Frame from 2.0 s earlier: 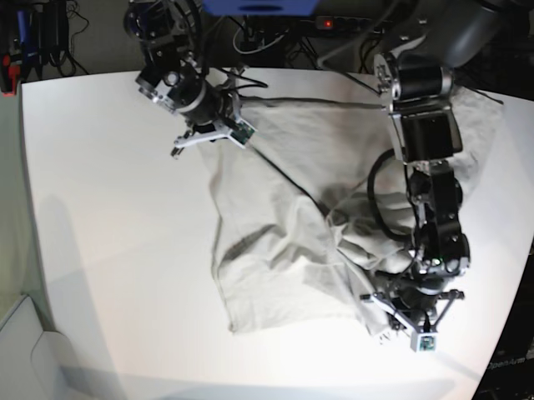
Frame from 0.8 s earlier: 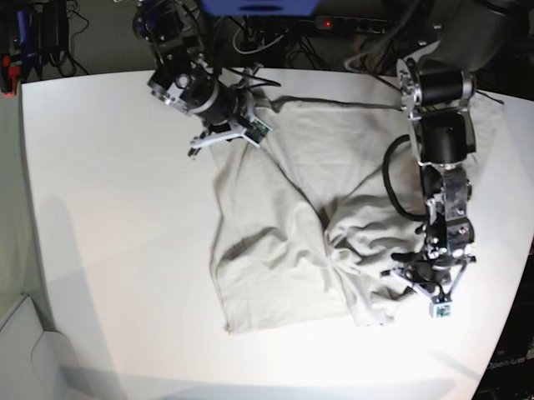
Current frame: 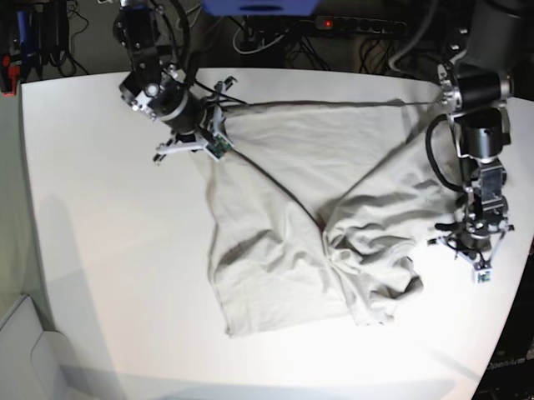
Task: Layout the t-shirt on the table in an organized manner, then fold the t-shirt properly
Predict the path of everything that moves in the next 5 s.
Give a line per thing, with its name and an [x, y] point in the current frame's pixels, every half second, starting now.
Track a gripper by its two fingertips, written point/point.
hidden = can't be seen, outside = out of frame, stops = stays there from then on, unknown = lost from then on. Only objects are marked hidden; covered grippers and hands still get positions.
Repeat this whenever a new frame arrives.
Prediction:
light grey t-shirt: [329, 200] [321, 193] [322, 192] [322, 191] [324, 188] [323, 187] [322, 187] [311, 188] [285, 190] [254, 182] [250, 182]
robot's left gripper: [459, 254]/[459, 254] [473, 253]/[473, 254] [399, 208]/[399, 208] [473, 157]/[473, 157] [519, 163]/[519, 164] [451, 172]/[451, 172] [469, 161]/[468, 161] [471, 158]/[471, 158] [473, 158]/[473, 158] [481, 187]/[481, 187] [423, 202]/[423, 202]
robot's right gripper: [223, 141]/[222, 142] [186, 166]/[185, 167] [205, 175]/[204, 176] [203, 174]/[202, 175] [210, 176]/[209, 177] [226, 206]/[225, 207] [255, 274]/[254, 275] [265, 265]/[264, 265] [175, 265]/[174, 266] [128, 230]/[127, 231] [168, 219]/[167, 220]

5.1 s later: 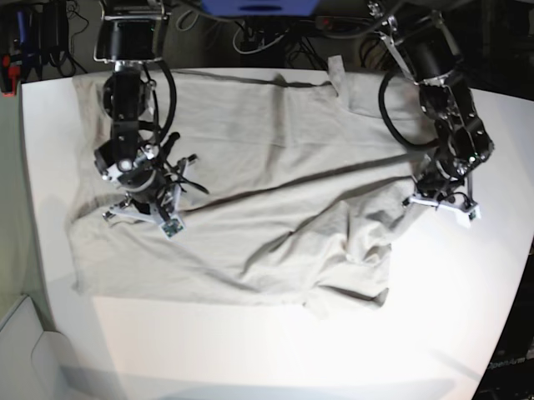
light grey t-shirt: [249, 182] [289, 175] [289, 176] [259, 177] [244, 175] [249, 176] [269, 177] [270, 177] [271, 177] [273, 184] [277, 195]
robot's left gripper: [421, 200]/[420, 200] [473, 153]/[472, 153] [471, 168]/[471, 168] [436, 198]/[436, 198] [426, 202]/[426, 202] [430, 210]/[430, 210] [461, 228]/[461, 228] [451, 193]/[451, 193] [394, 160]/[393, 160] [405, 173]/[404, 173] [385, 261]/[385, 261]
robot's right gripper: [170, 210]/[169, 211] [177, 202]/[176, 203] [189, 203]/[188, 203] [130, 195]/[129, 195] [114, 197]/[113, 197] [139, 192]/[138, 193] [142, 186]/[141, 187] [136, 197]/[135, 198] [118, 220]/[117, 220] [120, 192]/[119, 193] [126, 163]/[125, 164]

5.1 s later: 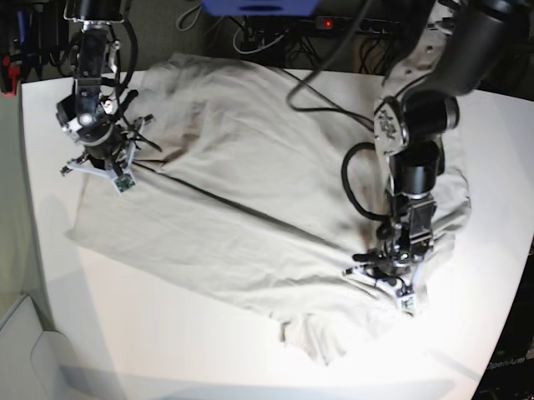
light grey t-shirt: [278, 197] [270, 198] [309, 202] [337, 203] [343, 200] [359, 198] [369, 195] stops
robot's left gripper: [376, 272]/[376, 272] [368, 296]/[368, 296] [454, 273]/[453, 273] [458, 231]/[458, 231] [402, 188]/[401, 188] [406, 182]/[406, 182] [449, 247]/[449, 247] [434, 221]/[434, 221] [407, 170]/[407, 170] stops
robot's right gripper: [126, 163]/[125, 163] [134, 162]/[133, 162] [290, 123]/[289, 124] [319, 147]/[318, 148] [230, 188]/[229, 189] [186, 210]/[185, 211] [208, 228]/[208, 229] [247, 260]/[227, 280] [286, 271]/[263, 293] [302, 227]/[282, 250] [308, 218]/[306, 220]

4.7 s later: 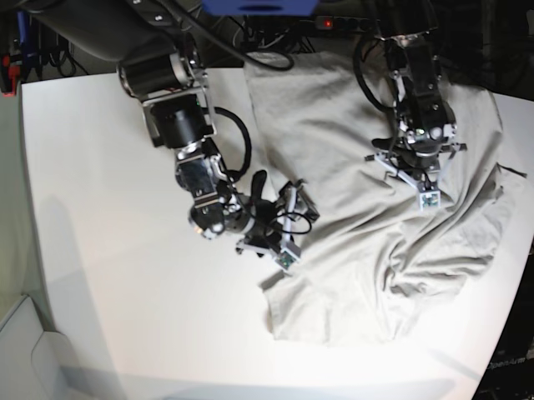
light grey t-shirt: [372, 193] [372, 193] [325, 203] [335, 206] [345, 209] [360, 203] [367, 191] [367, 188] [367, 188] [367, 188] [362, 189]
robot's left gripper: [407, 172]/[407, 172] [409, 171]/[408, 171] [381, 201]/[381, 201] [277, 157]/[277, 157] [337, 155]/[336, 155] [445, 183]/[445, 183] [466, 195]/[466, 195] [461, 184]/[461, 184] [454, 182]/[454, 182] [441, 170]/[441, 170] [439, 175]/[439, 175]
robot's right gripper: [313, 215]/[293, 234] [305, 225]/[304, 227] [222, 268]/[221, 269] [216, 258]/[215, 259] [214, 264]/[213, 265] [260, 193]/[259, 194] [321, 140]/[321, 142] [322, 123]/[316, 152] [271, 237]/[254, 265] [271, 253]/[252, 274] [274, 238]/[259, 255]

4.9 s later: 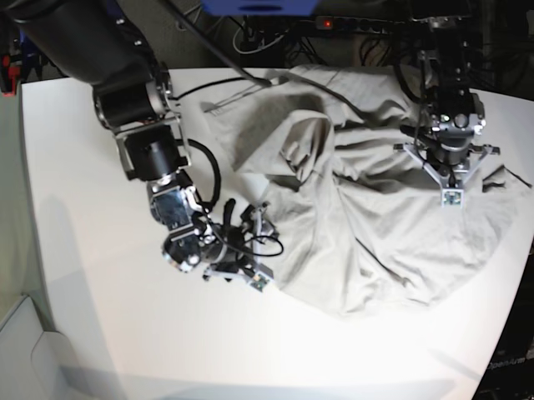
light grey t-shirt: [367, 188] [343, 193] [318, 198] [298, 202] [292, 204] [289, 209] [295, 228] [312, 227] [325, 227] stops
robot's left gripper: [440, 173]/[440, 173] [431, 166]/[431, 166] [418, 152]/[418, 152] [427, 226]/[427, 226] [379, 212]/[379, 212] [318, 146]/[317, 146] [416, 176]/[416, 176] [447, 233]/[447, 233] [497, 242]/[497, 242] [389, 232]/[389, 232] [320, 164]/[320, 164]
robot's right gripper: [275, 235]/[256, 255] [253, 247]/[252, 248] [171, 268]/[170, 268] [101, 248]/[100, 248] [98, 232]/[96, 232] [103, 235]/[101, 235] [108, 215]/[106, 216] [188, 170]/[187, 171] [205, 144]/[203, 145] [180, 172]/[178, 174] [180, 180]/[177, 183]

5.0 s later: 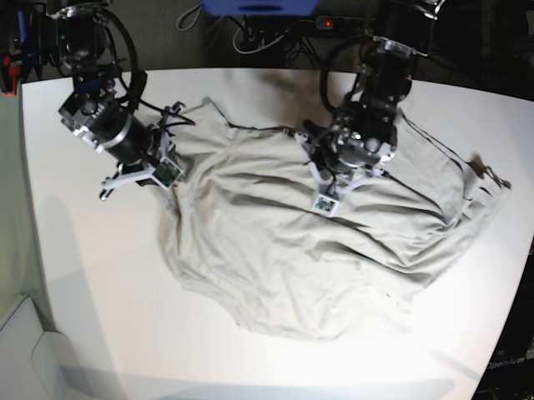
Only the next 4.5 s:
light grey t-shirt: [325, 223] [350, 215] [370, 208] [370, 208] [346, 208] [288, 208] [266, 206] [269, 209] [264, 209] [260, 207]
robot's left gripper: [320, 164]/[320, 164] [401, 157]/[400, 157] [480, 162]/[480, 162] [471, 189]/[471, 189] [474, 170]/[473, 170] [422, 182]/[421, 182] [434, 157]/[434, 157] outside [504, 198]/[504, 198] [446, 198]/[446, 198]
robot's right gripper: [180, 180]/[177, 183] [160, 211]/[153, 217] [207, 241]/[201, 248] [262, 246]/[256, 252] [255, 229]/[250, 234] [137, 235]/[133, 238] [110, 227]/[105, 229] [110, 219]/[105, 221] [124, 171]/[119, 174] [110, 166]/[106, 170]

